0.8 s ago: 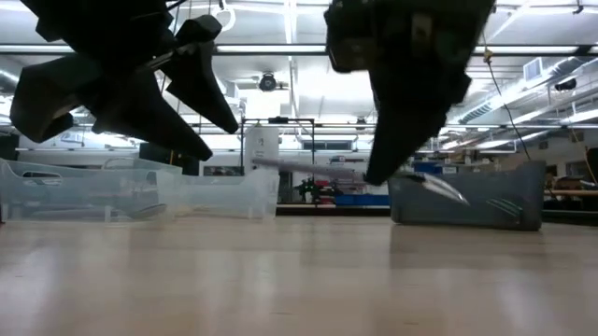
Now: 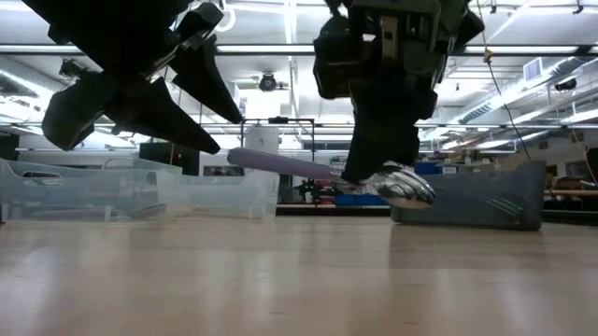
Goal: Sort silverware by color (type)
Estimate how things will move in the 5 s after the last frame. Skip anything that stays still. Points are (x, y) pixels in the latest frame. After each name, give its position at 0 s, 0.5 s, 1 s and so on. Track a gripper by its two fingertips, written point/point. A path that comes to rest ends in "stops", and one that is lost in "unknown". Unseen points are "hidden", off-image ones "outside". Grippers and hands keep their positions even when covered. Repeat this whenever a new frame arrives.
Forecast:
spoon with purple handle: (336, 175) (310, 161) (294, 149) (293, 149) (284, 149) (234, 125) (174, 101) (138, 136) (126, 168) (116, 197) (115, 212)
robot's left gripper: (240, 121)/(219, 151) (249, 133)/(227, 162) (262, 158)/(244, 182) (265, 159)/(260, 167) (263, 161)/(258, 169) (213, 130)/(208, 135) (140, 100)/(138, 101) (99, 137)/(99, 140) (84, 170)/(83, 174) (87, 174)/(86, 185) (129, 179)/(126, 184)
robot's right gripper: (348, 177)/(348, 177) (319, 162)/(319, 162) (301, 148)/(301, 149) (297, 148)/(297, 149) (285, 123)/(292, 145) (331, 91)/(337, 111) (347, 101)/(350, 122) (357, 82)/(359, 105) stops

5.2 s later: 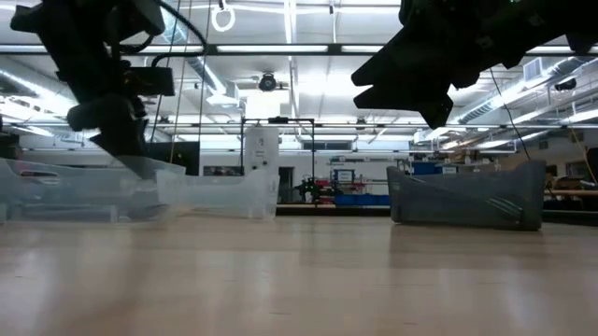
robot's left gripper: (148, 175)/(146, 179) (174, 159)/(173, 162) (191, 85)/(188, 77) (164, 34)/(154, 17) (148, 43)/(141, 33) (141, 38)/(136, 31) stops
robot's right gripper: (353, 83)/(355, 105) (359, 70)/(360, 94) (385, 17)/(377, 42) (432, 23)/(426, 39) (472, 20)/(465, 36) (461, 59)/(458, 72) (459, 87)/(456, 97) stops

